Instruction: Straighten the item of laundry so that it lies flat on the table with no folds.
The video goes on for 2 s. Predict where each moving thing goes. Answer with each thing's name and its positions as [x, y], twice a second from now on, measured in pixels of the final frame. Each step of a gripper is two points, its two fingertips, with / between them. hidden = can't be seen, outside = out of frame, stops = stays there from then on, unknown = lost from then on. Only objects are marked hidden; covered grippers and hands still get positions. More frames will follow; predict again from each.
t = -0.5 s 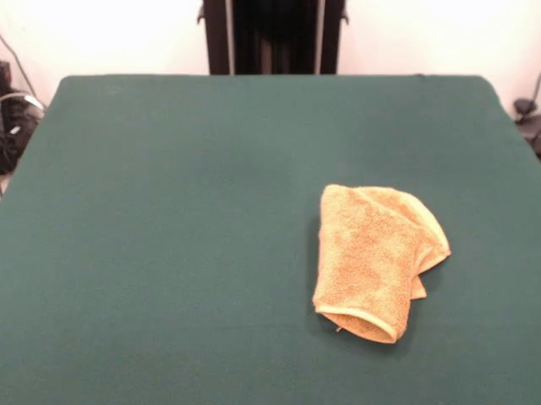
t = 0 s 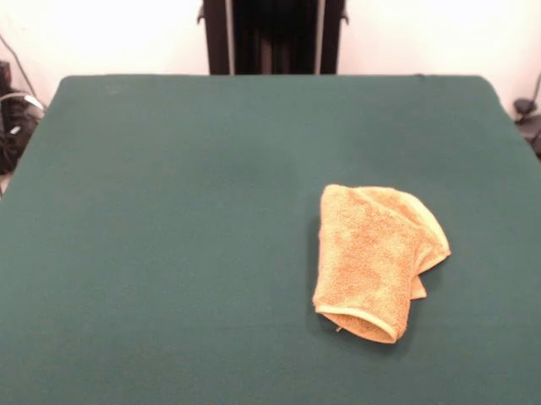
gripper: outside outside [389, 10]/[355, 10] [392, 27]/[359, 28] [390, 36]/[359, 37]

